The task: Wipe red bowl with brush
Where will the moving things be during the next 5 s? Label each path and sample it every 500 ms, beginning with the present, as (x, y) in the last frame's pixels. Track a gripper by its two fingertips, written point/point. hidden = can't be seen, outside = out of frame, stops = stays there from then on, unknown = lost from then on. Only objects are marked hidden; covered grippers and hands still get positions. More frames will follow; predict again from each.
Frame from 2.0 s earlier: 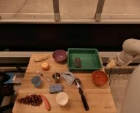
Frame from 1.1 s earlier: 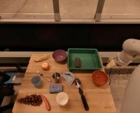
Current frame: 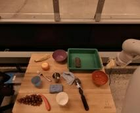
robot's right gripper: (108, 67)/(123, 66) (98, 67)/(111, 64) (84, 72)/(96, 65) (80, 76)/(90, 67) (77, 80)/(87, 71) (75, 84)/(86, 77) (74, 88)/(85, 81) (74, 90)/(85, 84) (75, 90)/(86, 85) (76, 89)/(85, 85) (79, 88)/(82, 87)

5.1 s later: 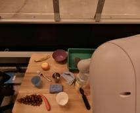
black-handled dish brush: (83, 93) (85, 88) (93, 86) (102, 88) (107, 89) (108, 86) (106, 84) (105, 87) (107, 87) (106, 87) (104, 87)
robot's right gripper: (80, 87)/(81, 87) (83, 83)/(84, 83) (91, 81)/(92, 80) (100, 84)/(101, 83) (106, 84)/(107, 84) (106, 81)/(107, 80) (103, 78)/(104, 78) (103, 84)/(103, 84) (106, 85)/(107, 85) (104, 81)/(105, 80) (99, 78)/(100, 78)

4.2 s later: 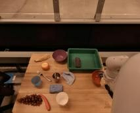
black-handled dish brush: (108, 88) (105, 87) (103, 87) (101, 86) (104, 84) (103, 82) (101, 84) (105, 86) (105, 83) (101, 81) (101, 85)
robot's right gripper: (106, 84)/(107, 84) (103, 79)/(103, 79) (97, 79)/(98, 79) (99, 83)/(100, 83) (102, 80)/(103, 80) (102, 78)/(102, 78) (99, 80)/(100, 80) (104, 85)/(105, 85) (103, 79)/(104, 79) (100, 77)/(100, 77) (98, 82)/(99, 81)

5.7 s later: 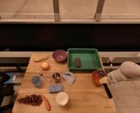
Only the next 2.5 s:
black-handled dish brush: (105, 84) (102, 80) (100, 84) (107, 90) (106, 88) (103, 83)
robot's right gripper: (104, 80)/(104, 80) (100, 77)/(101, 77) (98, 80)/(98, 80) (104, 87)/(105, 87) (106, 83)/(107, 83) (101, 78)/(101, 78)

